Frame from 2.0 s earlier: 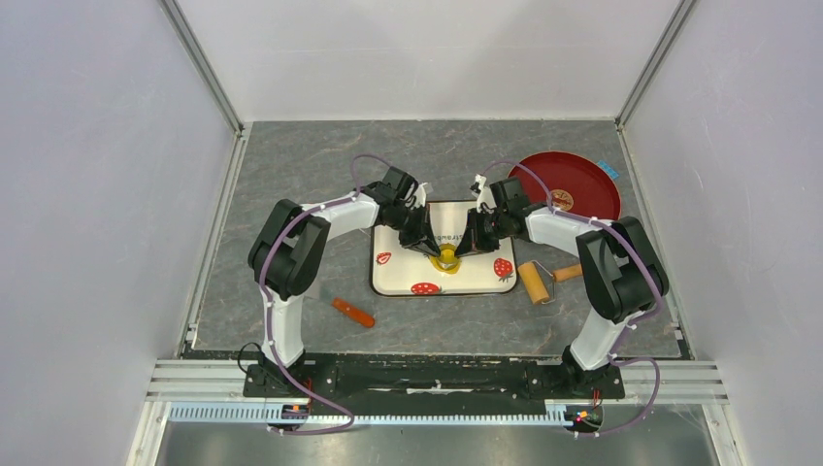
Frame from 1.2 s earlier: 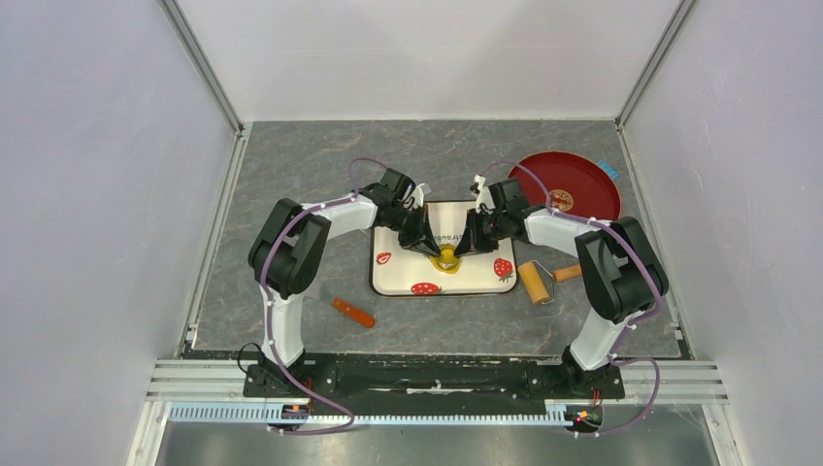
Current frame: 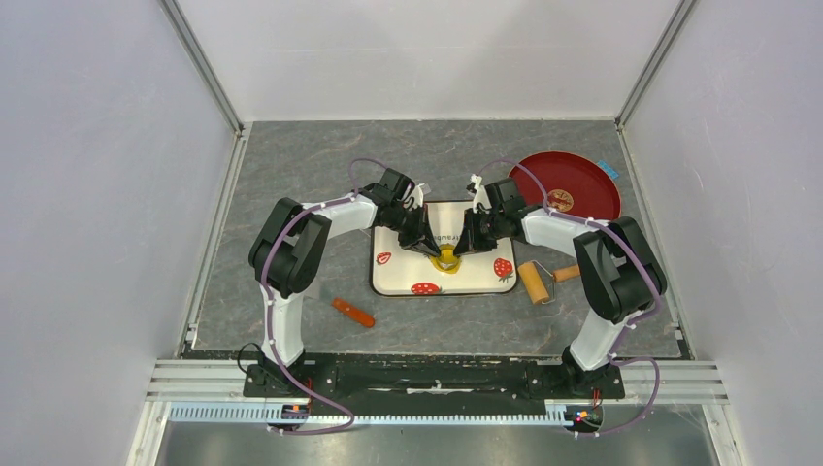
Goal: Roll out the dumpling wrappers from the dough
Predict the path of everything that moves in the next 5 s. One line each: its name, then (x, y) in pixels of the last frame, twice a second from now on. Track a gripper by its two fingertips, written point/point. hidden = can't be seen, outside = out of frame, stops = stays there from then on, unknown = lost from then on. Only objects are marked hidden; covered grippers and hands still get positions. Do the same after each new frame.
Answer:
robot's left gripper: (439, 257)/(439, 257) (439, 257)/(439, 257) (438, 257)/(439, 256) (436, 258)/(441, 257) (429, 257)/(438, 256) (400, 246)/(408, 242) (364, 249)/(374, 245) (355, 235)/(365, 231) (355, 249)/(362, 246) stops
robot's right gripper: (457, 256)/(457, 256) (456, 254)/(457, 254) (450, 257)/(458, 256) (443, 258)/(461, 255) (443, 259)/(465, 256) (449, 255)/(472, 254) (468, 258)/(486, 259) (468, 263)/(482, 265) (452, 261)/(463, 262) (449, 254)/(457, 253) (447, 254)/(452, 253)

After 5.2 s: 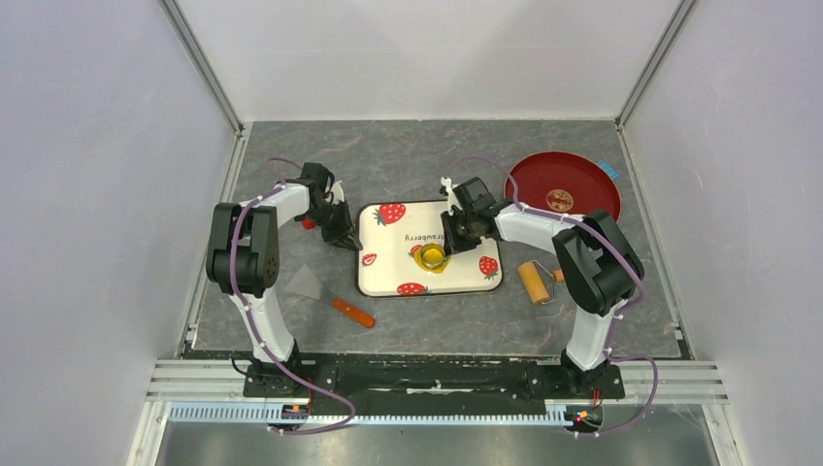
yellow dough scrap strip: (431, 264) (431, 264) (432, 265) (430, 266) (428, 266) (425, 264) hidden hidden hidden (425, 233) (453, 232)
robot's right gripper: (446, 254)/(449, 254) (449, 254)/(449, 254) (455, 264)/(455, 264) (451, 282)/(458, 280) (442, 284)/(457, 280) (434, 276)/(441, 273) (427, 285)/(431, 283) (418, 280)/(422, 277) (411, 254)/(413, 253) (422, 221)/(424, 220) (457, 221)/(459, 221)

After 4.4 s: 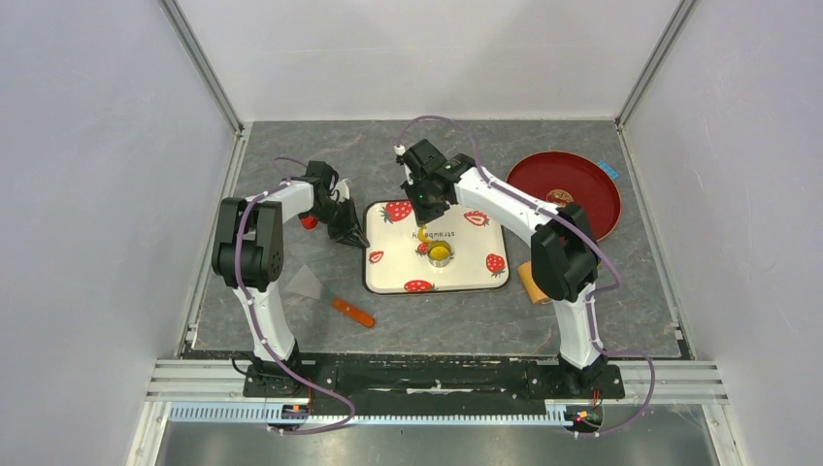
metal ring cutter: (440, 254) (440, 254) (440, 254) (440, 254) (440, 254) (440, 254) (440, 254) (440, 254) (439, 247) (436, 207) (448, 182)
yellow dough scrap strip: (422, 233) (449, 232) (477, 232) stops
robot's right gripper: (419, 223)/(421, 222) (452, 223)/(455, 222) (477, 216)/(480, 215) (473, 193)/(477, 192) (468, 234)/(482, 230) (452, 245)/(468, 241) (443, 244)/(453, 242) (448, 248)/(450, 248) (450, 243)/(450, 243) (444, 207)/(444, 207) (459, 178)/(460, 178)

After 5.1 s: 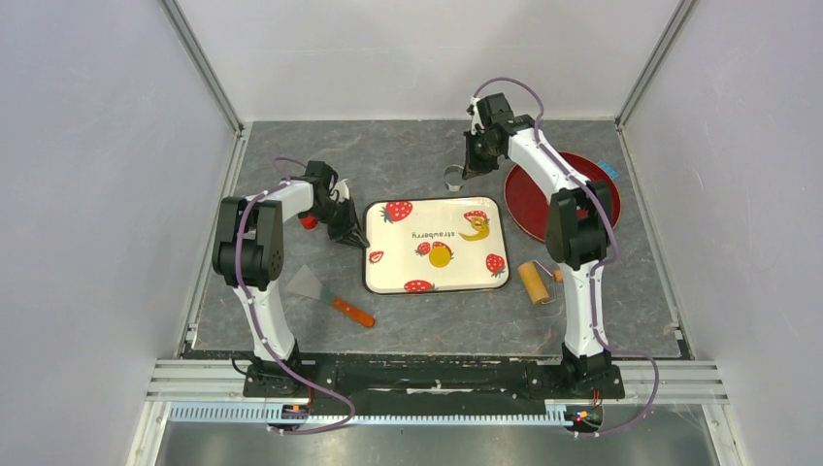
scraper with orange handle: (331, 297) (331, 297) (331, 297) (331, 297) (331, 298) (332, 299) (332, 300) (329, 291) (324, 274) (355, 263) (393, 284)
robot's left gripper: (368, 245)/(368, 245) (368, 245)/(368, 245) (356, 233)/(371, 227) (335, 277)/(354, 264) (326, 310)/(345, 297) (335, 316)/(351, 306) (337, 314)/(346, 309) (332, 310)/(337, 307) (325, 285)/(330, 283) (358, 266)/(363, 267) (382, 292)/(386, 296)
robot's right gripper: (465, 176)/(465, 176) (464, 184)/(473, 185) (466, 190)/(497, 192) (483, 233)/(515, 235) (483, 246)/(514, 248) (478, 247)/(507, 248) (475, 250)/(504, 251) (475, 251)/(503, 252) (472, 251)/(500, 252) (465, 246)/(490, 247) (461, 239)/(483, 239)

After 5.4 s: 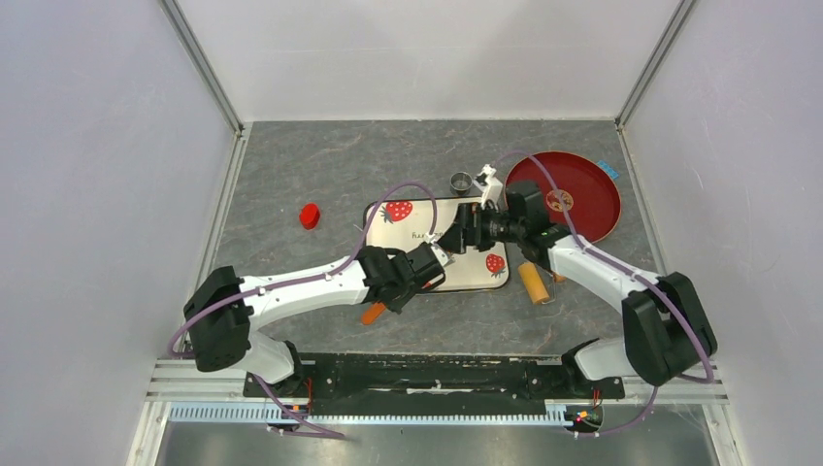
scraper with orange handle: (405, 287) (401, 283) (396, 279) (375, 263) (371, 259) (375, 260) (379, 262) (379, 260) (382, 261) stops
robot's left gripper: (390, 294)/(394, 298) (392, 287)/(396, 291) (385, 278)/(389, 282) (362, 265)/(367, 268) (357, 262)/(361, 266) (362, 268)/(366, 271) (367, 267)/(370, 271) (366, 261)/(369, 265) (367, 262)/(370, 266) (371, 265)/(374, 270) (373, 267)/(375, 272)
robot's right gripper: (436, 245)/(455, 241) (430, 253)/(453, 249) (442, 244)/(469, 240) (473, 227)/(504, 226) (484, 208)/(515, 206) (482, 225)/(510, 222) (480, 239)/(508, 236) (483, 252)/(512, 248) (485, 273)/(511, 270) stops

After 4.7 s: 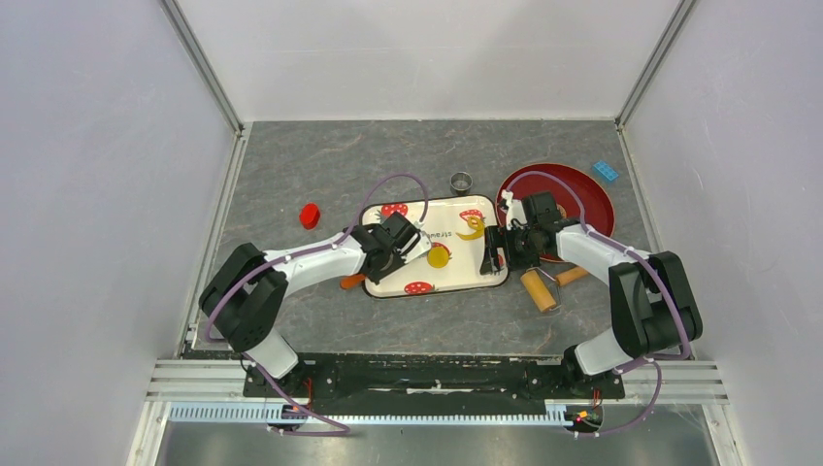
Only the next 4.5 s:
yellow dough disc: (437, 256) (437, 256) (442, 258) (449, 262) (458, 264) (464, 259) (492, 246) (528, 230) hidden hidden
scraper with orange handle: (386, 264) (386, 265) (391, 269) (399, 272) (410, 274) (415, 270) (442, 256) (478, 239) (504, 225) (509, 223)
robot's left gripper: (373, 267)/(375, 271) (373, 269)/(376, 273) (376, 271)/(379, 276) (384, 276)/(387, 280) (396, 278)/(399, 282) (401, 273)/(404, 277) (421, 248)/(424, 253) (463, 242)/(465, 247) (492, 228)/(495, 233) (497, 228)/(500, 232)
robot's right gripper: (481, 271)/(507, 268) (479, 270)/(505, 267) (477, 270)/(504, 267) (477, 270)/(504, 267) (477, 271)/(504, 267) (480, 260)/(509, 256) (493, 241)/(517, 238) (529, 230)/(539, 231) (536, 220)/(537, 220) (535, 217)/(535, 217)

